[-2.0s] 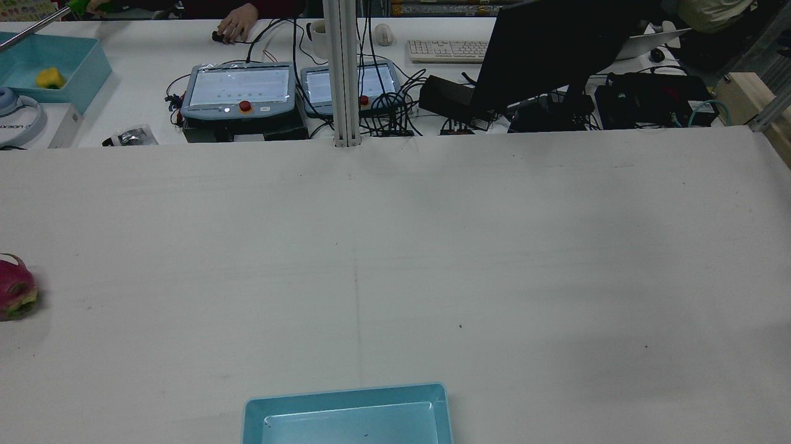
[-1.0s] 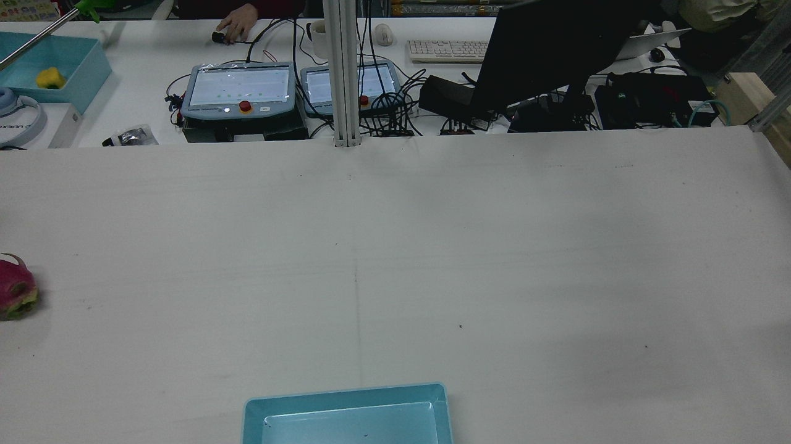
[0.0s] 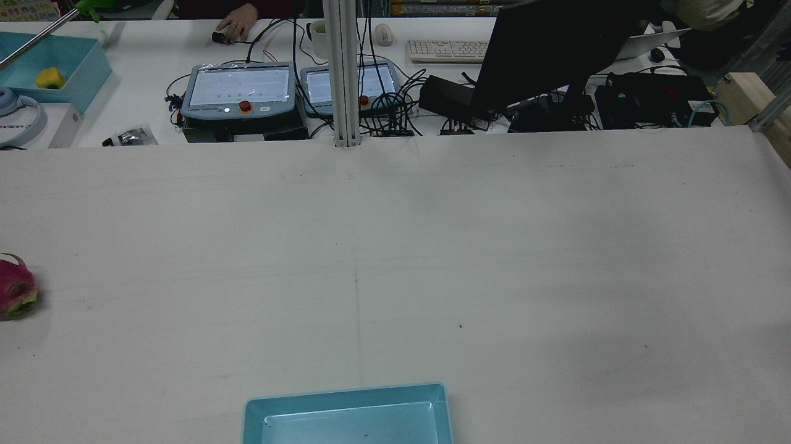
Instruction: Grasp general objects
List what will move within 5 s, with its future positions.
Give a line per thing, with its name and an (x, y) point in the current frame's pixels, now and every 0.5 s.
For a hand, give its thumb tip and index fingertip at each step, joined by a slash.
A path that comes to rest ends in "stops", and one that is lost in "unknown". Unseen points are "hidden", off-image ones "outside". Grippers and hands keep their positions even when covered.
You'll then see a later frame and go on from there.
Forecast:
five-fingered robot hand: outside outside outside outside outside (0, 318)/(21, 222) (1, 324)/(31, 230) (6, 327)/(40, 235) (16, 328)/(48, 238) (26, 328)/(56, 240) (30, 324)/(52, 247)

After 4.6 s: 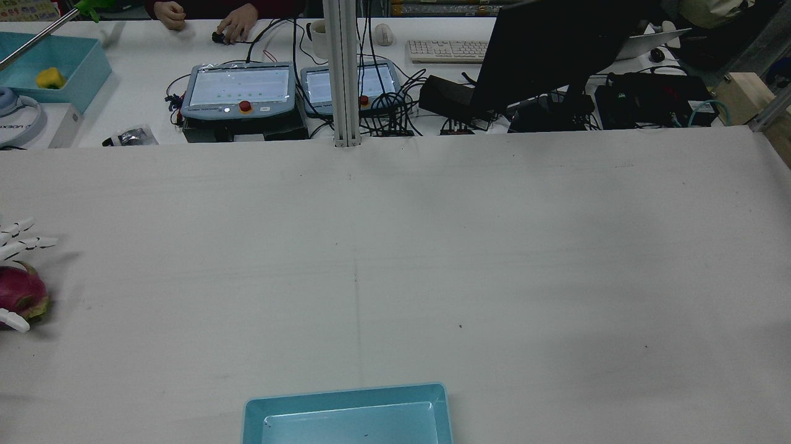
five-fingered robot hand: (27, 328)/(57, 241) (31, 323)/(51, 248) (38, 298)/(37, 269) (29, 293)/(28, 266) (19, 290)/(21, 262) (11, 298)/(23, 253) (3, 305)/(24, 245) outside outside outside outside

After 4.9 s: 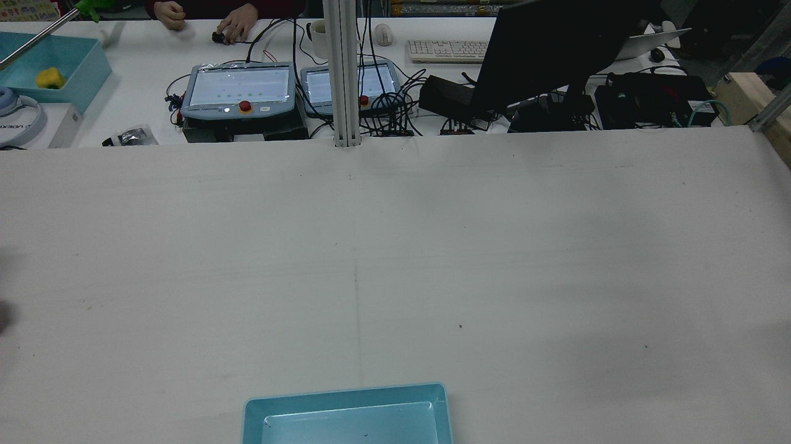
pink dragon fruit: hidden hidden hidden hidden hidden (0, 305) (0, 304) (0, 306) (1, 306) (25, 278) (56, 269)
five-fingered robot hand: outside outside outside outside outside outside outside outside outside (30, 326)/(58, 239) (45, 330)/(89, 242)

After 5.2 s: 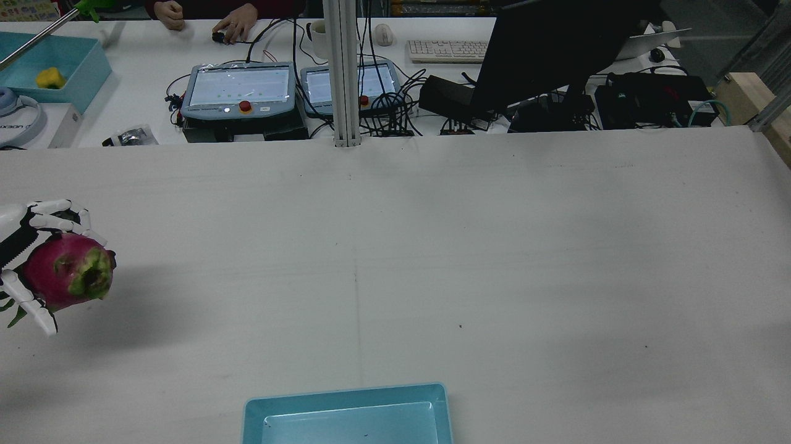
pink dragon fruit: (68, 270) (139, 307) (179, 372) (203, 413) (210, 422) (249, 429) (288, 436) (313, 440) (319, 441) (325, 441) (329, 442)
five-fingered robot hand: (53, 332)/(105, 243) (90, 380)/(188, 280) (121, 443)/(230, 345) (141, 443)/(253, 391) (148, 443)/(260, 401) (188, 443)/(300, 418) (228, 443)/(341, 435) (259, 443)/(374, 435) (277, 443)/(398, 414) (295, 443)/(423, 393) (305, 443)/(436, 381)

